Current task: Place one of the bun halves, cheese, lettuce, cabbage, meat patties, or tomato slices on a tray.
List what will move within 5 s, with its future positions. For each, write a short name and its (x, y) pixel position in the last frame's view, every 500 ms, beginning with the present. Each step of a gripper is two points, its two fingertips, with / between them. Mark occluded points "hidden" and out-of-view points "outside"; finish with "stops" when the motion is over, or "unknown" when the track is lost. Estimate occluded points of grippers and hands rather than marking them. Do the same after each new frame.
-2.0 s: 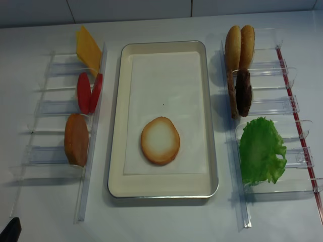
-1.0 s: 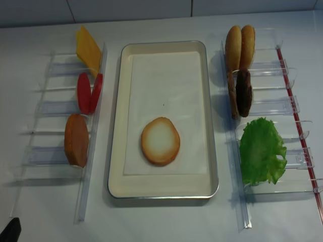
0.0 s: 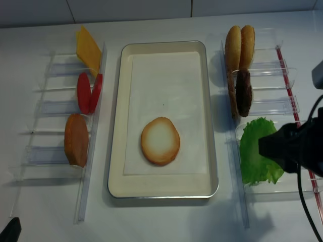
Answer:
round green lettuce leaf: (255, 151) (255, 151) (254, 151) (251, 143) (230, 133) (192, 127) (158, 126) (146, 131) (152, 139) (158, 140) (161, 139)
right gripper: (259, 153)/(259, 140) (252, 149)/(252, 137) (254, 144)/(253, 134) (258, 133)/(258, 124) (237, 123)/(237, 113) (200, 116)/(199, 107) (162, 113)/(161, 104) (148, 115)/(145, 107) (156, 120)/(151, 113) (162, 121)/(156, 115) (160, 131)/(158, 112)

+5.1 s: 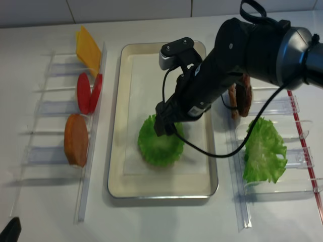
right gripper: (159, 135)/(157, 111) (197, 121)/(191, 102) (264, 101)/(261, 90) (293, 196)/(291, 187) (313, 224)/(314, 215) outside outside outside outside outside outside

